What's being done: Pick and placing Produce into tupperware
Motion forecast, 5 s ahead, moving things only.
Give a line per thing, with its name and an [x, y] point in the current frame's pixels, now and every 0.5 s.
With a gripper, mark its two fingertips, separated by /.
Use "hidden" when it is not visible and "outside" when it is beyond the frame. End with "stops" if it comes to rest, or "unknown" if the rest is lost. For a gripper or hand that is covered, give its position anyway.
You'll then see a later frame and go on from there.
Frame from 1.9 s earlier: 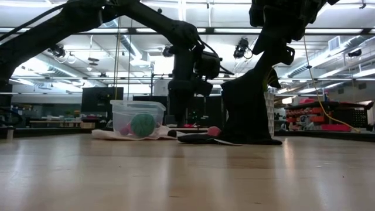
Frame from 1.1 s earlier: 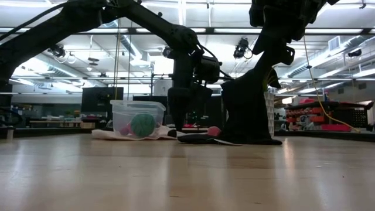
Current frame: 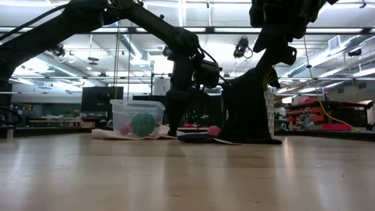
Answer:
robot's left gripper: [172, 134]/[172, 134] [173, 134]/[172, 134] [173, 134]/[173, 134] [171, 133]/[171, 133] [183, 119]/[183, 119] [180, 101]/[180, 101] [181, 105]/[182, 104] [174, 123]/[175, 123] [176, 125]/[178, 126] [170, 131]/[171, 132] [169, 134]/[171, 135]

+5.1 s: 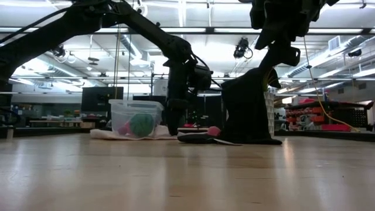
small dark purple fruit: [174, 132] [174, 132] [174, 132] [178, 126] [179, 104] [169, 91] [167, 80] [148, 85] [134, 90] hidden hidden
robot's left gripper: [171, 134]/[172, 136] [173, 134]/[175, 136] [174, 134]/[175, 135] [173, 133]/[174, 133] [180, 107]/[181, 107] [165, 93]/[168, 92] [166, 87]/[169, 85] [133, 78]/[135, 77] [136, 95]/[138, 94] [135, 95]/[138, 94] [159, 94]/[163, 93]

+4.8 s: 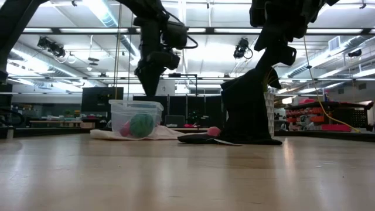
robot's left gripper: [148, 97]/[152, 95] [185, 84]/[189, 82] [207, 88]/[210, 85] [213, 105]/[215, 105] [210, 86]/[213, 84] [195, 97]/[197, 95] [202, 113]/[205, 114] [207, 114]/[211, 119] [207, 115]/[209, 124] [209, 114]/[210, 125] [212, 122]/[212, 133]
robot's right gripper: [256, 53]/[258, 71] [268, 50]/[268, 71] [332, 30]/[320, 62] [360, 16]/[346, 52] [355, 17]/[343, 52] [339, 23]/[330, 55] [336, 22]/[329, 54] stops

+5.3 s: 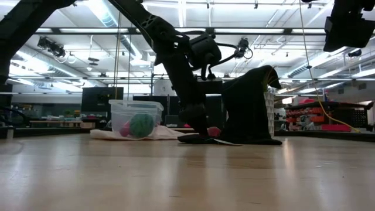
pink round fruit: [214, 132] [214, 132] [214, 132] [214, 132] [211, 129] [197, 108] [168, 86] [142, 91] [134, 92] [135, 98] [131, 112]
robot's left gripper: [207, 127]/[207, 137] [211, 127]/[211, 135] [215, 126]/[215, 134] [213, 131]/[213, 137] [211, 131]/[211, 137] [205, 109]/[206, 114] [156, 83]/[158, 84] [129, 92]/[134, 90] [130, 92]/[135, 91] [132, 92]/[140, 90] [160, 87]/[167, 83]
robot's right gripper: [335, 22]/[328, 53] [332, 23]/[326, 54] [332, 23]/[326, 54] [330, 23]/[326, 54] [329, 23]/[325, 54] [330, 24]/[324, 54] [317, 27]/[313, 54] [311, 29]/[308, 55] [311, 29]/[308, 55] [310, 28]/[307, 54] [307, 24]/[304, 51]

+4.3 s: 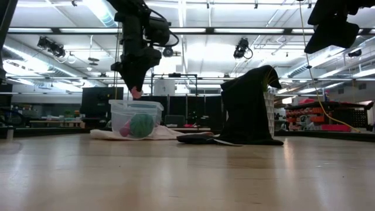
pink round fruit: [137, 92] [133, 106] [129, 120] [127, 128] stops
robot's left gripper: [132, 92]/[139, 91] [138, 92]/[146, 90] [208, 10]/[211, 1] outside outside outside outside outside outside outside outside
robot's right gripper: [311, 29]/[308, 55] [310, 28]/[307, 54] [295, 18]/[295, 45] [264, 13]/[269, 33] [258, 15]/[264, 33] [257, 7]/[263, 25] outside/[278, 9] outside/[280, 9] outside/[281, 13] stops

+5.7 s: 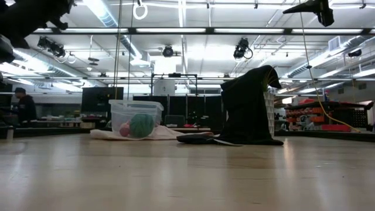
robot's left gripper: outside [104, 4]/[104, 4] [106, 7]/[106, 7] [90, 1]/[90, 1] [99, 49]/[99, 49] [95, 58]/[95, 58] [96, 55]/[96, 55] [97, 52]/[96, 49] stops
robot's right gripper: outside/[282, 14] outside/[282, 14] outside/[282, 15] [277, 1]/[282, 16] [278, 2]/[283, 17] outside/[281, 12] outside outside outside [297, 4]/[297, 4] [293, 13]/[293, 13]

